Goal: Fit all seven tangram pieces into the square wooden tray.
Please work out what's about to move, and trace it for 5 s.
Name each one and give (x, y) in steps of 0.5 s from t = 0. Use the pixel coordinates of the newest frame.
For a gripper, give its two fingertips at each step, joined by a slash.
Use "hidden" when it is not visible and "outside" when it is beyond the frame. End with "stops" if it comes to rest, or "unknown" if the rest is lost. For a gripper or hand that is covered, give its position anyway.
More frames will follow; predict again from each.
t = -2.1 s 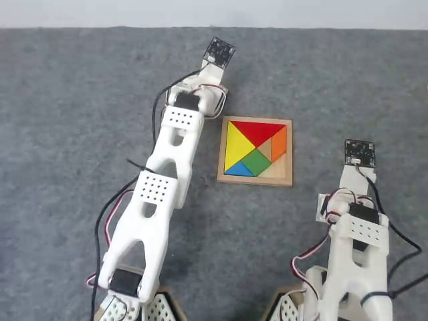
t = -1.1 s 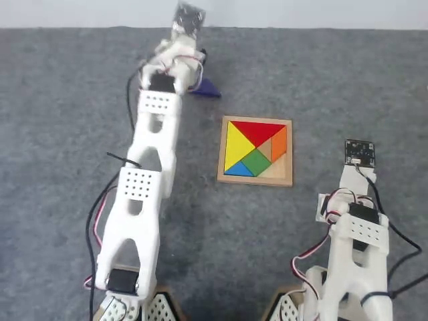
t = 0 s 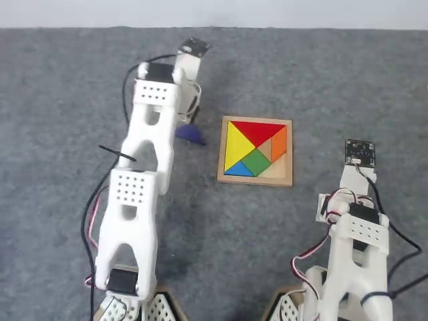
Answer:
purple triangle tangram piece: (190, 135) (189, 136) (186, 143) (182, 151) (179, 158) (176, 165) (174, 169) (176, 170) (177, 169) (179, 167) (181, 159)
left gripper: (179, 120)/(193, 124) (169, 136)/(181, 132) (173, 139)/(190, 142) (174, 144)/(193, 151) (170, 150)/(188, 158) (167, 157)/(182, 165) (166, 160)/(177, 171) (169, 156)/(172, 174) (173, 155)/(171, 176) (173, 155)/(172, 176) (173, 149)/(175, 167)

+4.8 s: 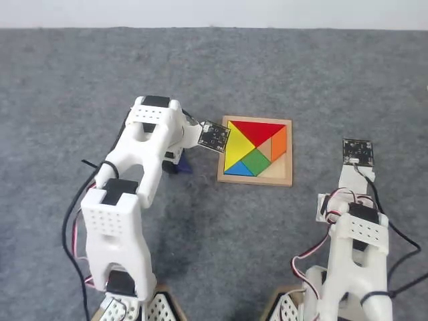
purple triangle tangram piece: (180, 165) (182, 149) (75, 203) (3, 243) (3, 243) (3, 243) (3, 243) (3, 243) (3, 243) (8, 242) (26, 237)
left gripper: (173, 154)/(173, 173) (174, 141)/(179, 157) (197, 134)/(204, 146) (128, 113)/(141, 118) (29, 156)/(40, 155) outside outside outside (0, 241)/(10, 251) (2, 240)/(13, 251) (16, 234)/(30, 244)

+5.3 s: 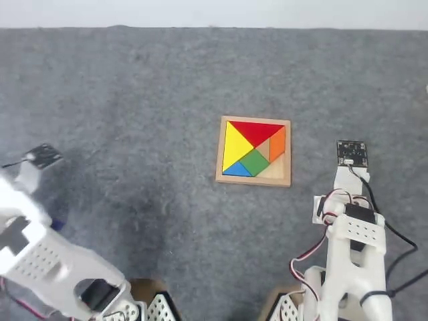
purple triangle tangram piece: (48, 230) (68, 195) (87, 160) hidden hidden hidden (274, 145) (274, 145) (272, 142) (269, 139) (268, 138)
left gripper: (36, 226)/(50, 235) (55, 192)/(67, 202) (74, 157)/(85, 169) (126, 144)/(136, 155) (199, 144)/(209, 155) (257, 144)/(267, 154) (254, 138)/(264, 148) (255, 130)/(265, 138) (255, 134)/(266, 143) (224, 108)/(236, 115) (142, 103)/(158, 104)
right gripper: (328, 204)/(338, 205) (327, 204)/(336, 205) (325, 203)/(334, 204) (328, 204)/(337, 205) (333, 206)/(343, 207) (338, 207)/(347, 209) (340, 206)/(349, 209) (350, 206)/(360, 208) (352, 206)/(361, 209) (353, 196)/(362, 199) (328, 165)/(337, 165)

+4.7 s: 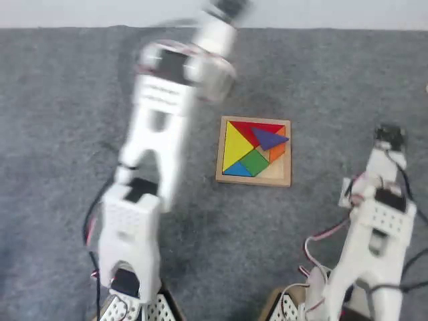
purple triangle tangram piece: (268, 138) (268, 138) (268, 138) (266, 140) (265, 143) (265, 157) (265, 169) (265, 168) (265, 168) (261, 167) (259, 167)
left gripper: (204, 90)/(218, 96) (101, 111)/(118, 110) (119, 182)/(135, 180) (119, 183)/(135, 181) (120, 183)/(135, 182) (120, 183)/(135, 182) (120, 183)/(135, 182) (121, 183)/(136, 182) (123, 184)/(139, 183) stops
right gripper: (354, 189)/(363, 192) (310, 149)/(320, 148) (283, 130)/(292, 128) (266, 134)/(275, 132) (255, 139)/(264, 136) (256, 154)/(264, 151) (260, 164)/(268, 161) (267, 169)/(276, 167) (273, 186)/(281, 183) (275, 177)/(284, 175) (276, 171)/(284, 169)

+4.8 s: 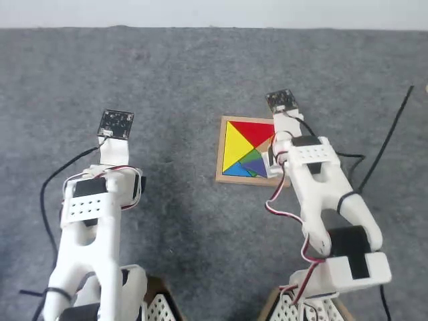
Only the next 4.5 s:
purple triangle tangram piece: (259, 167) hidden hidden (274, 170) stops
left gripper: (125, 185)/(141, 185) (125, 185)/(141, 185) (125, 185)/(141, 185) (125, 185)/(141, 185) (124, 180)/(140, 179) (125, 180)/(139, 179) (127, 185)/(140, 184) (129, 194)/(142, 193) (130, 204)/(144, 205) (130, 204)/(144, 205)
right gripper: (277, 171)/(286, 169) (274, 171)/(282, 168) (271, 170)/(279, 168) (272, 170)/(281, 167) (283, 181)/(292, 179) (292, 197)/(301, 195) (296, 211)/(305, 209) (317, 223)/(326, 223) (342, 234)/(351, 237) (342, 234)/(351, 237)

